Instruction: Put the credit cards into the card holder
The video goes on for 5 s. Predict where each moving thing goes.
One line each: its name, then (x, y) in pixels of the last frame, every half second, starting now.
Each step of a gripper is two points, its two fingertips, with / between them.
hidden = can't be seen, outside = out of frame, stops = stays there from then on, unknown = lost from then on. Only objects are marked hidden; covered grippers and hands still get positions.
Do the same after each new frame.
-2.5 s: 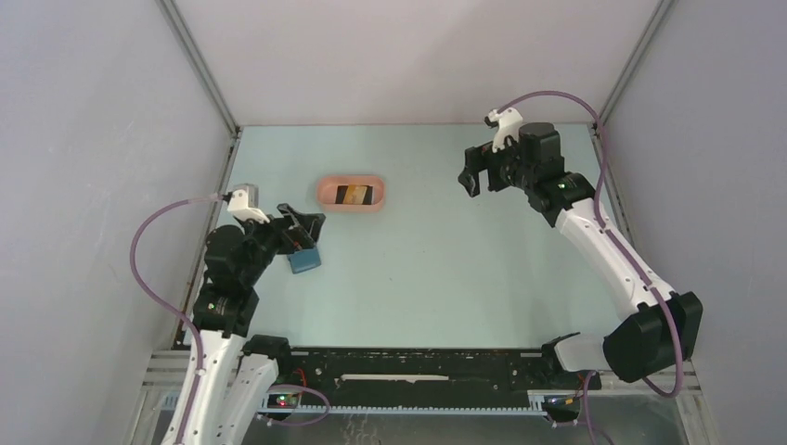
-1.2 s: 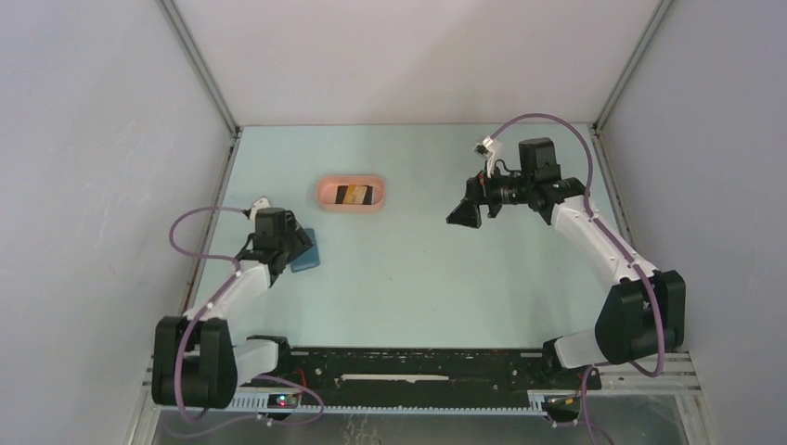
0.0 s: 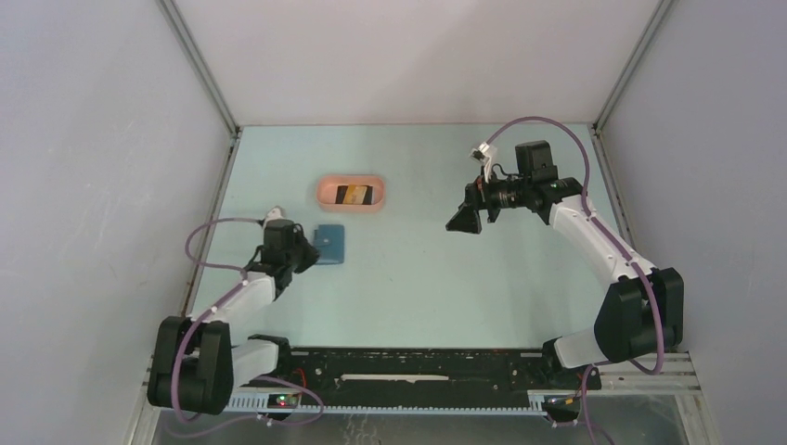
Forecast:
blue card holder: (330, 245) (426, 285) (444, 290) (445, 291) (446, 290) (445, 285) (444, 283) (445, 281) (444, 280) (436, 277) (423, 274)
robot's left gripper: (319, 253)/(319, 253) (409, 287)/(409, 287) (416, 282)/(427, 283) (427, 283)/(438, 296) (439, 276)/(448, 290) (440, 281)/(441, 282) (430, 276)/(432, 278) (438, 276)/(443, 284) (445, 275)/(445, 275) (432, 267)/(432, 267) (424, 266)/(424, 266)
robot's right gripper: (447, 226)/(458, 210) (448, 245)/(453, 239) (458, 269)/(458, 269) (453, 280)/(453, 280) (454, 283)/(454, 283) (454, 283)/(454, 283) (454, 284)/(454, 284) (454, 284)/(454, 284) (454, 284)/(454, 284) (455, 282)/(455, 282) (454, 274)/(454, 274)

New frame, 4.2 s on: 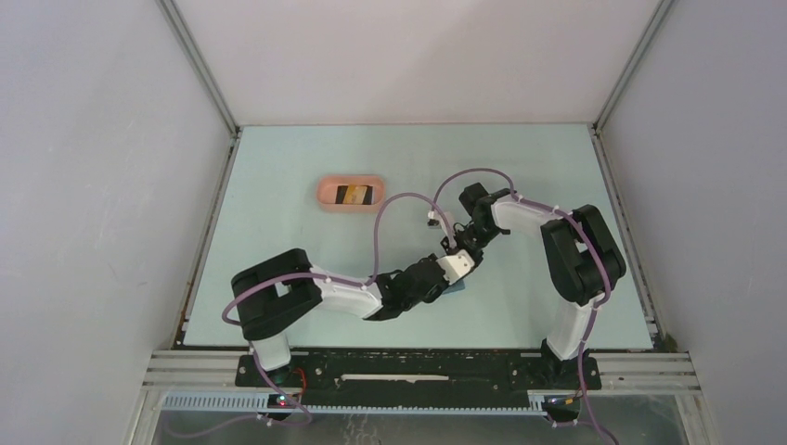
blue card holder: (444, 279) (430, 275) (422, 279) (421, 285) (420, 285) (421, 286) (426, 288) (431, 289) (435, 290) (442, 286) (444, 277)
robot's left gripper: (443, 271)/(443, 271) (423, 262)/(423, 262) (422, 274)/(422, 274) (420, 276)/(420, 276) (395, 265)/(395, 265) (397, 277)/(397, 277) (415, 278)/(415, 278) (418, 279)/(418, 279) (415, 278)/(415, 278) (410, 291)/(410, 291) (402, 289)/(405, 289)
robot's right gripper: (453, 283)/(453, 283) (457, 282)/(457, 282) (445, 266)/(445, 266) (432, 283)/(432, 283) (432, 282)/(432, 282) (436, 263)/(440, 253) (431, 271)/(447, 267) (427, 271)/(445, 267) (437, 273)/(444, 270) (450, 263)/(450, 263) (441, 245)/(448, 231)

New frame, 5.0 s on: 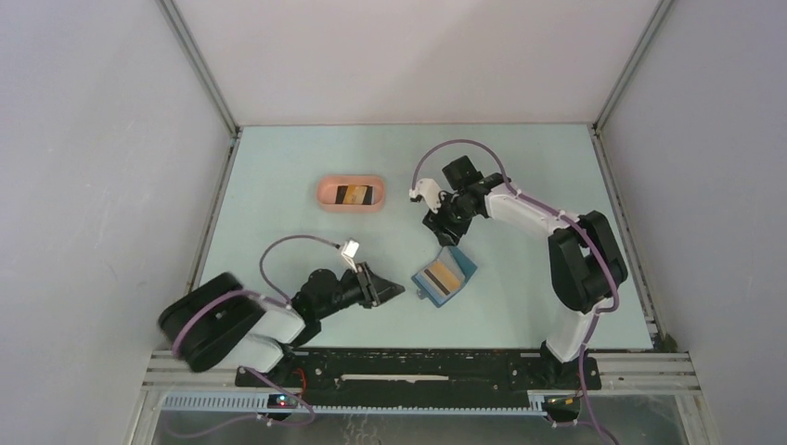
blue card holder: (444, 277) (441, 277) (440, 277) (443, 276) (440, 277) (434, 279) (421, 284) stops
robot's left gripper: (401, 287)/(404, 287) (366, 235)/(390, 253) (391, 249)/(410, 275) (404, 250)/(419, 278) (419, 248)/(429, 275) (435, 262)/(435, 262) (410, 263)/(410, 263) (402, 263)/(402, 263) stops
robot's right gripper: (443, 243)/(449, 228) (456, 226)/(464, 204) (457, 265)/(465, 250) (457, 262)/(457, 262) (450, 261)/(450, 261) (446, 264)/(446, 264) (455, 261)/(454, 228) (432, 291)/(432, 291) (432, 310)/(432, 310) (424, 312)/(424, 312) (426, 318)/(424, 314)

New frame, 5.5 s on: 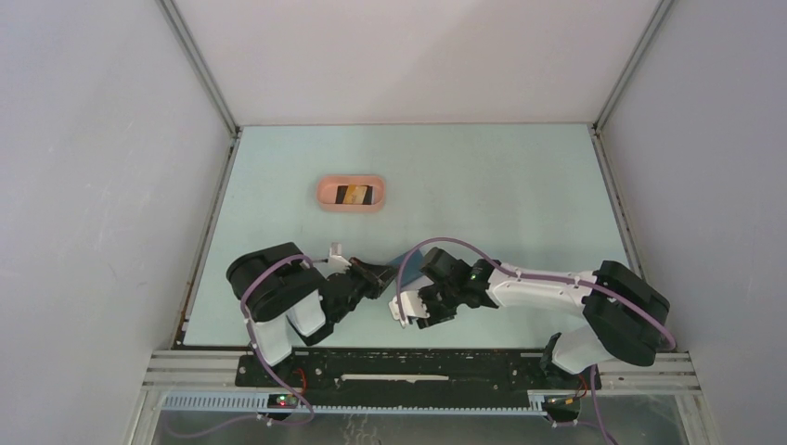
blue card holder: (417, 284) (418, 284) (418, 284) (417, 284) (418, 288) (425, 298) (429, 302) (429, 301) (429, 301) (435, 300) (439, 295)
robot's left gripper: (401, 266)/(401, 266) (401, 267)/(401, 267) (401, 268)/(401, 268) (401, 268)/(401, 268) (400, 271)/(400, 271) (405, 277)/(405, 277) (402, 282)/(404, 278) (393, 282)/(398, 278) (400, 297)/(403, 295) (407, 295)/(410, 293) (420, 274)/(423, 273)
robot's right gripper: (427, 320)/(422, 308) (427, 325)/(420, 312) (429, 328)/(422, 314) (429, 327)/(421, 310) (426, 309)/(419, 287) (428, 297)/(426, 276) (427, 293)/(427, 280) (430, 291)/(430, 279) (441, 299)/(441, 298) (444, 305)/(444, 305) (449, 293)/(449, 293)

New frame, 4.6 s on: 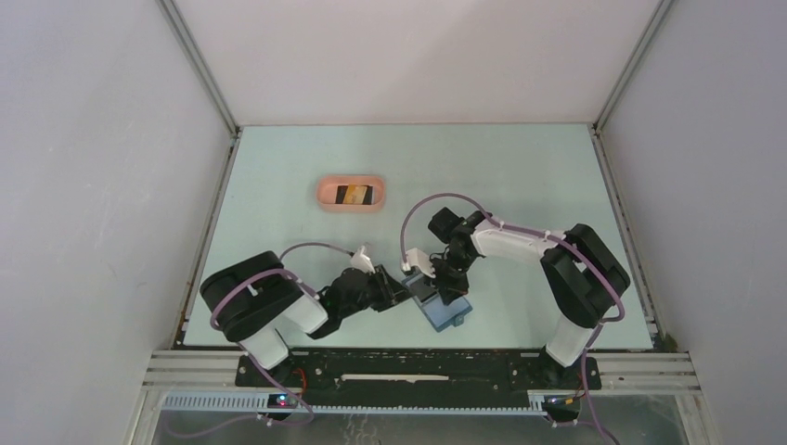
blue card holder: (437, 300) (440, 294) (440, 293) (437, 291) (430, 281) stops
pink oval tray: (350, 193) (350, 193) (350, 193) (350, 193) (350, 193) (350, 193) (350, 193) (350, 195) (348, 200) (358, 245) (353, 255)
gold credit card: (350, 194) (350, 194) (350, 194) (350, 194) (350, 194) (350, 194) (350, 194) (348, 197) (341, 205) (344, 251) (337, 264)
silver card with black stripe: (363, 194) (363, 194) hidden (363, 194) (363, 194) (363, 194) (363, 194) (362, 195) (360, 199) (369, 244) (361, 252)
robot's left gripper: (410, 293)/(414, 292) (425, 264)/(428, 263) (411, 231)/(416, 232) (338, 227)/(366, 236) (327, 239)/(354, 236) (297, 202)/(319, 194) (311, 183)/(322, 178) (317, 193)/(321, 191) (316, 209)/(316, 209) (324, 255)/(324, 255) (318, 274)/(318, 274)
robot's right gripper: (445, 303)/(445, 303) (450, 289)/(450, 289) (463, 305)/(462, 303) (453, 316)/(453, 316) (443, 301)/(442, 298) (433, 266)/(431, 246) (442, 262)/(442, 244) (442, 262)/(443, 245) (443, 261)/(443, 245) (432, 260)/(433, 249) (377, 250)/(383, 244)

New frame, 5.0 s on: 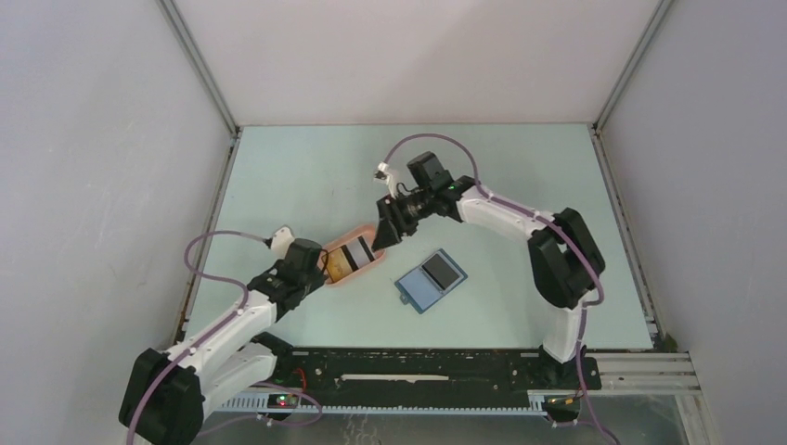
gold credit card: (337, 264) (336, 268) (336, 271) (336, 271) (336, 272) (336, 271) (336, 270) (334, 270) (336, 268) (339, 261) (342, 242)
robot's right gripper: (372, 249)/(380, 243) (341, 252)/(362, 240) (342, 261)/(367, 248) (335, 271)/(358, 260) (324, 279)/(345, 273) (327, 273)/(348, 268) (327, 271)/(345, 271) (326, 267)/(339, 268) (326, 269)/(335, 268) (340, 272)/(340, 272) (347, 248)/(347, 248)

